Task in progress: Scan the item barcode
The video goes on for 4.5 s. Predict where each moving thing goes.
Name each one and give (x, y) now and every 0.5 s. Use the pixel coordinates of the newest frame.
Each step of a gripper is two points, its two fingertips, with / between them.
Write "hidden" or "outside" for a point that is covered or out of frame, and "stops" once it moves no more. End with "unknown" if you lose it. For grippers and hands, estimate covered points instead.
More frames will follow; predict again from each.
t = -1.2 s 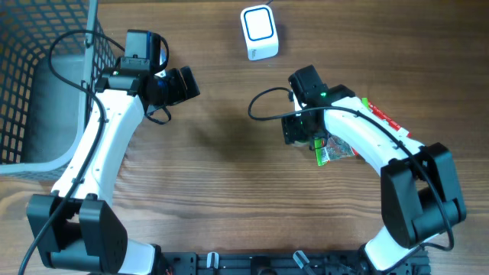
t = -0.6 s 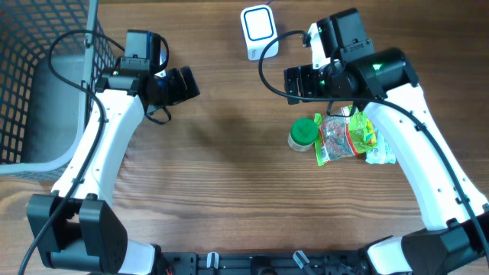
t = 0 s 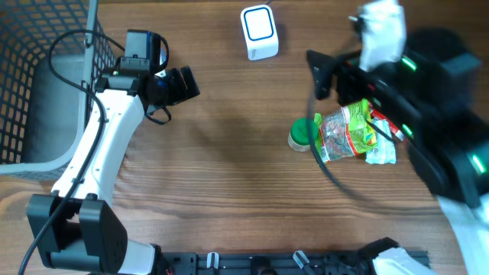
left gripper: (194, 81)/(183, 84) (194, 81)/(183, 84) (194, 81)/(183, 84) (190, 78)/(177, 81) (169, 96)/(165, 99) (79, 205)/(128, 199) (106, 134)/(153, 142) (115, 137)/(161, 143) (124, 141)/(169, 144) (133, 144)/(177, 145)
right gripper: (313, 73)/(342, 82) (372, 137)/(436, 121) (335, 144)/(377, 136) stops

